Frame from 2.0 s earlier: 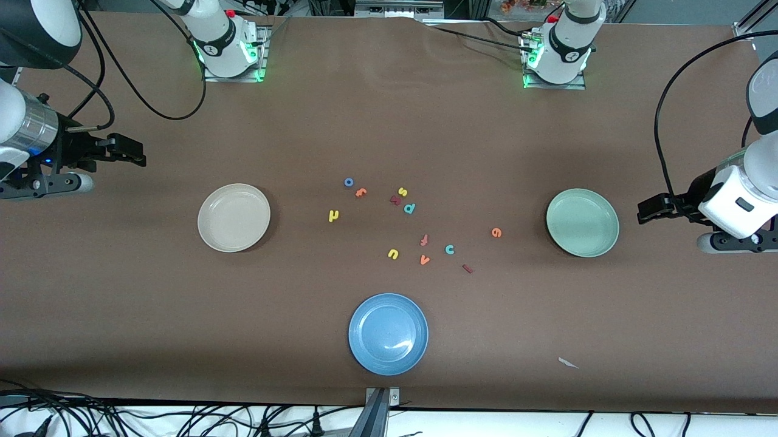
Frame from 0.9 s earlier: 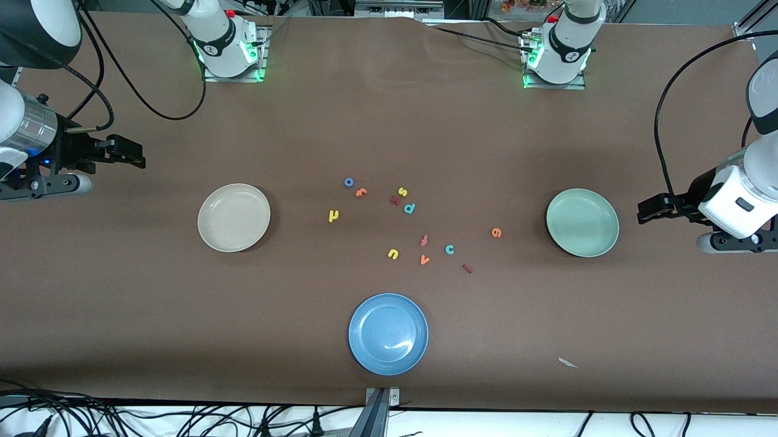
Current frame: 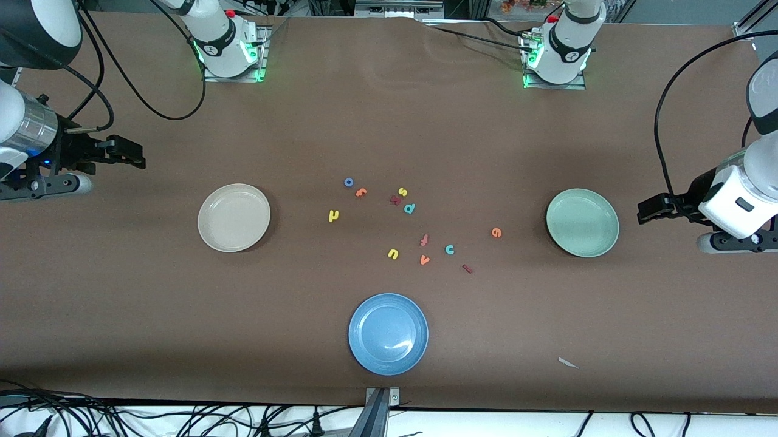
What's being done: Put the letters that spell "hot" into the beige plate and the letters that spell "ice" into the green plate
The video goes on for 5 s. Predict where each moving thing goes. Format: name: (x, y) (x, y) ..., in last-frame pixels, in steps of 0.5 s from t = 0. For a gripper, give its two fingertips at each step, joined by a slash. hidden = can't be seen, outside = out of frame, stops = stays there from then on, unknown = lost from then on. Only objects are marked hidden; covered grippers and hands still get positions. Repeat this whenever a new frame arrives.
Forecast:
robot's left gripper: (640, 218)/(687, 217) (640, 218)/(687, 217) (640, 218)/(687, 217) (633, 217)/(679, 216) (593, 211)/(636, 210) (546, 220)/(582, 217) (498, 226)/(530, 219) (489, 232)/(520, 224) (480, 239)/(505, 232) (486, 238)/(506, 234) (490, 235)/(501, 233)
robot's right gripper: (97, 170)/(143, 165) (98, 170)/(144, 165) (104, 173)/(148, 167) (112, 181)/(156, 175) (129, 188)/(172, 182) (185, 207)/(226, 202) (244, 215)/(281, 213) (281, 224)/(316, 223) (310, 222)/(342, 222) (319, 226)/(350, 225) (320, 218)/(350, 216)

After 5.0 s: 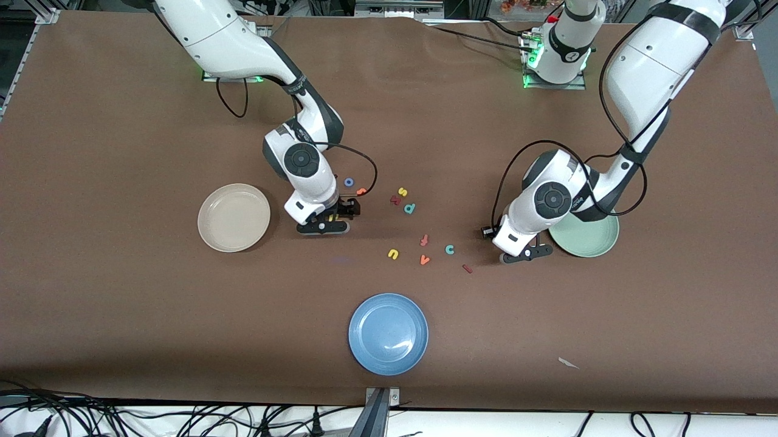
robot's left gripper: (490, 235)/(502, 233) (495, 234)/(504, 232) (529, 228)/(540, 226) (580, 219)/(590, 219) (569, 215)/(582, 216) (522, 230)/(555, 223) (471, 255)/(494, 233) (459, 270)/(476, 246) (464, 269)/(477, 252) (463, 270)/(476, 254) (461, 273)/(472, 259)
robot's right gripper: (320, 218)/(350, 217) (325, 215)/(344, 214) (330, 215)/(340, 214) (318, 213)/(329, 212) (235, 213)/(247, 210) (216, 210)/(232, 206) (221, 208)/(249, 204) (296, 184)/(324, 185) (335, 180)/(361, 183) stops

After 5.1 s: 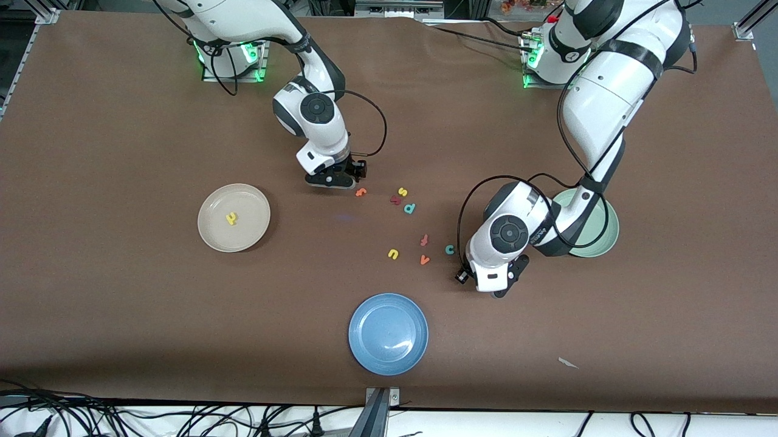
robot's left gripper: (462, 270)/(469, 261) (466, 270)/(468, 267) (517, 242)/(520, 240) (577, 225)/(581, 225) (592, 224)/(596, 223) (574, 227)/(598, 227) (516, 235)/(548, 225) (449, 240)/(478, 228) (442, 245)/(469, 236) (436, 246)/(461, 239) (438, 251)/(458, 245)
robot's right gripper: (334, 177)/(357, 179) (337, 178)/(358, 179) (339, 181)/(360, 181) (343, 182)/(356, 183) (346, 183)/(355, 183) (303, 194)/(312, 194) (241, 208)/(251, 206) (234, 208)/(254, 203) (253, 202)/(280, 200) (307, 192)/(333, 194) (336, 189)/(361, 195)

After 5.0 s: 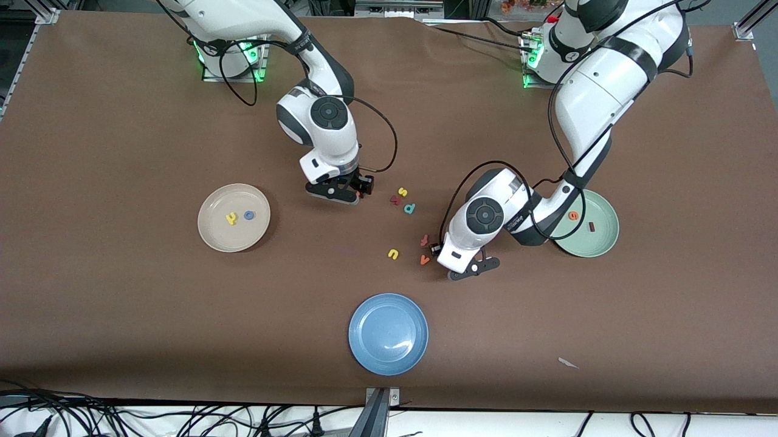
robot's left gripper: (438, 251)/(458, 245) (441, 253)/(453, 250) (444, 253)/(451, 251) (467, 250)/(475, 248) (530, 245)/(538, 244) (577, 235)/(585, 235) (589, 225)/(596, 225) (587, 212)/(594, 212) (585, 212)/(606, 213) (607, 214)/(648, 215) (625, 201)/(671, 202)
robot's right gripper: (336, 189)/(361, 195) (352, 183)/(376, 189) (350, 186)/(372, 191) (347, 189)/(368, 194) (355, 192)/(364, 194) (351, 195)/(360, 197) (279, 208)/(289, 209) (222, 203)/(233, 202) (220, 198)/(248, 196) (212, 199)/(247, 198) (182, 185)/(222, 186)

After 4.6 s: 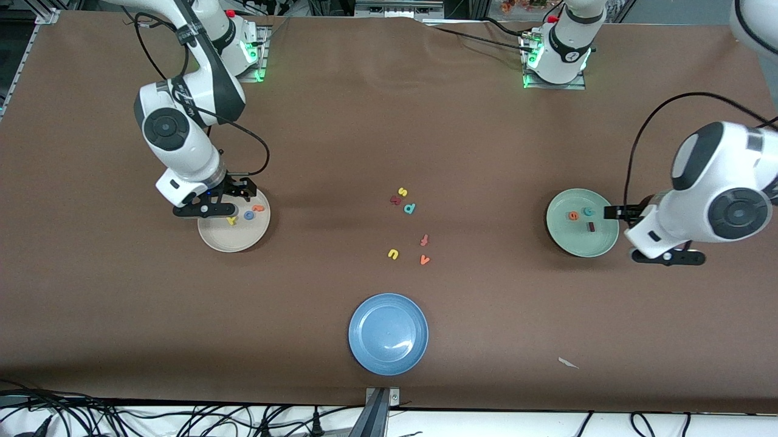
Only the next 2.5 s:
robot's left gripper: (613, 212)/(655, 213) (624, 201)/(671, 202) (613, 213)/(657, 212) (623, 220)/(666, 219) (625, 227)/(670, 226) (631, 227)/(676, 225)
robot's right gripper: (211, 200)/(246, 199) (175, 183)/(216, 184) (105, 172)/(149, 171) (85, 158)/(132, 156) stops

